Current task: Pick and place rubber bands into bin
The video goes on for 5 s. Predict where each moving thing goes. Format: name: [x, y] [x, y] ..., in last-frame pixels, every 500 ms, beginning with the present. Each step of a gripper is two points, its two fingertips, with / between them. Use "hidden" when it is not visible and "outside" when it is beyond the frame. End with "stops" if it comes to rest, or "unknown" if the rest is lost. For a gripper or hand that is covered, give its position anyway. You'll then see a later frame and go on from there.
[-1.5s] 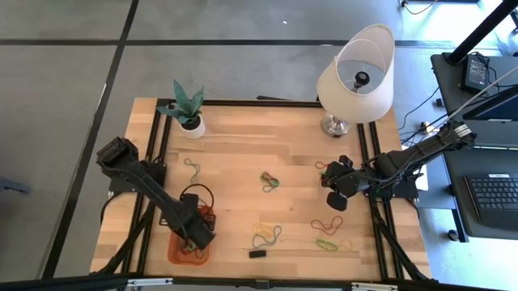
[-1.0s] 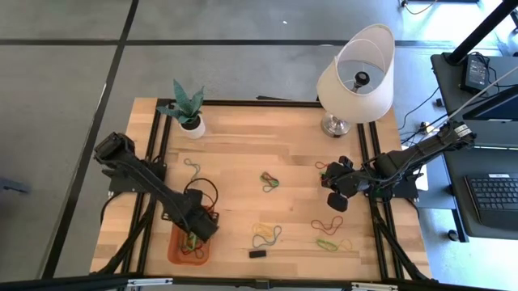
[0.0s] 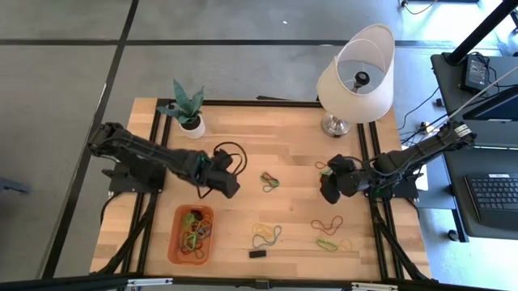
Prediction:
robot's left gripper: [225, 172]/[227, 174] [238, 168]/[238, 168] [238, 167]/[238, 167] [240, 164]/[240, 164] [210, 161]/[212, 162] [195, 169]/[202, 170] [192, 172]/[197, 173] [196, 172]/[199, 172] [195, 171]/[195, 171] [198, 177]/[198, 177] [202, 221]/[202, 221]
robot's right gripper: [321, 182]/[321, 182] [313, 204]/[313, 204] [334, 209]/[334, 209] [336, 199]/[336, 199] [336, 202]/[336, 202] [335, 202]/[335, 202] [332, 198]/[332, 198] stops

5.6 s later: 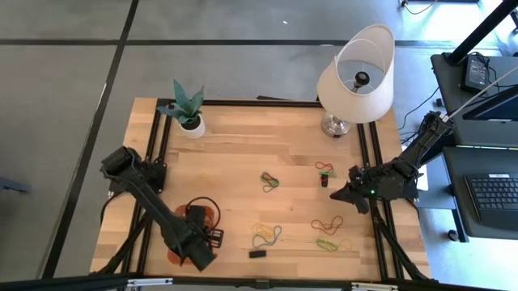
large red rubber band: [327, 225] [327, 225] [327, 225] [327, 225] hidden hidden hidden hidden hidden hidden [247, 179]
robot's left gripper: [201, 232]/[201, 232] [192, 229]/[197, 230] [193, 231]/[198, 233] [213, 213]/[214, 213] [230, 196]/[230, 196] [228, 187]/[228, 187] [217, 186]/[217, 186] [217, 186]/[217, 186] [217, 186]/[217, 186] [222, 182]/[222, 184] [231, 166]/[229, 179]
robot's right gripper: [331, 198]/[331, 198] [331, 199]/[331, 199] [331, 199]/[331, 199] [331, 197]/[331, 197] [323, 200]/[323, 199] [313, 219]/[313, 219] [320, 230]/[323, 226] [319, 234]/[326, 225] [319, 235]/[325, 228] [314, 217]/[314, 217] [268, 187]/[268, 187]

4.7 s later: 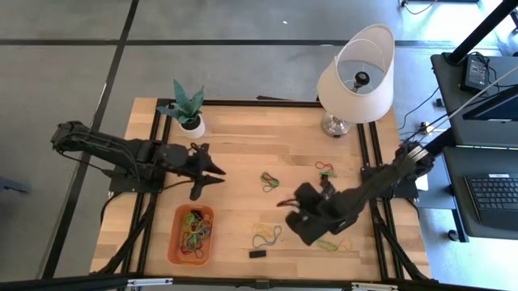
large red rubber band: hidden [247, 179] [242, 175] [238, 171] [234, 168] [231, 178] hidden hidden hidden hidden hidden
robot's left gripper: [226, 175]/[225, 181] [232, 164]/[230, 179] [233, 162]/[231, 178] [244, 164]/[243, 178] [244, 176]/[244, 176] [238, 181]/[238, 181] [227, 191]/[227, 191] [214, 226]/[214, 226] [196, 238]/[196, 238] [189, 240]/[189, 241] [187, 237]/[192, 244]
robot's right gripper: [298, 200]/[298, 200] [250, 179]/[250, 179] [238, 164]/[238, 164] [237, 163]/[237, 163] [239, 165]/[239, 164] [250, 173]/[253, 166] [278, 204]/[280, 198] [299, 222]/[299, 221] stops

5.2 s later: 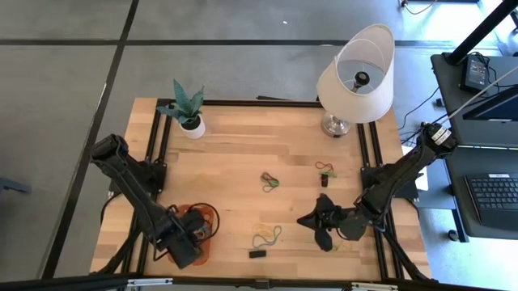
yellow rubber band: [263, 231] [263, 231] [263, 231] hidden hidden hidden hidden [219, 207] stops
robot's left gripper: [188, 233]/[192, 239] [194, 238]/[194, 238] [188, 228]/[188, 228] [191, 219]/[191, 219] [195, 224]/[195, 224] [205, 219]/[204, 221] [215, 198]/[215, 210] [220, 199]/[218, 211] [220, 202]/[219, 211] [219, 208]/[219, 208] [219, 208]/[218, 208]
robot's right gripper: [297, 223]/[298, 222] [282, 222]/[282, 221] [263, 224]/[263, 224] [263, 230]/[264, 227] [263, 235]/[267, 226] [263, 228]/[263, 228] [242, 214]/[243, 214] [220, 208]/[220, 208] [220, 206]/[220, 206] [220, 205]/[220, 205] [219, 212]/[224, 202]

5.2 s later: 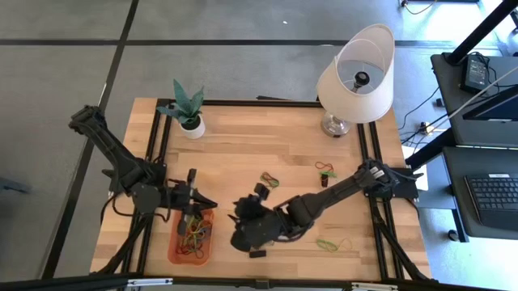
yellow rubber band: [215, 207] hidden hidden hidden hidden hidden hidden [199, 230] stops
robot's left gripper: [218, 206]/[218, 206] [207, 215]/[207, 215] [203, 223]/[203, 223] [200, 226]/[203, 230] [198, 223]/[203, 230] [201, 219]/[206, 226] [215, 203]/[218, 209] [235, 179]/[236, 182] [251, 152]/[251, 152] [254, 140]/[254, 140] [262, 151]/[262, 151]
robot's right gripper: [229, 216]/[234, 205] [277, 221]/[281, 213] [293, 221]/[297, 213] [300, 228]/[304, 219] [302, 229]/[306, 221] [317, 217]/[317, 215] [325, 203]/[325, 202] [321, 188]/[321, 188] [322, 184]/[322, 184] [323, 184]/[323, 184] [327, 193]/[327, 193]

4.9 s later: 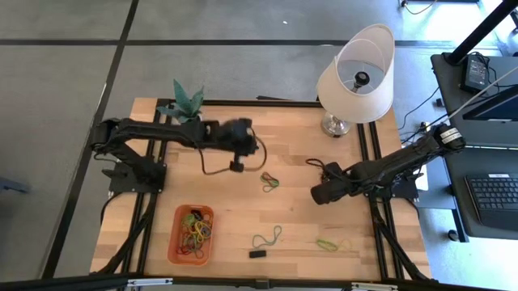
robot's left gripper: [258, 147]/[258, 147] [274, 167]/[274, 167] [270, 173]/[270, 179] [267, 172]/[268, 177] [267, 179]/[267, 179] [270, 173]/[270, 173] [271, 164]/[271, 164] [260, 168]/[260, 169] [268, 164]/[268, 164] [265, 169]/[268, 174] [263, 170]/[264, 176]

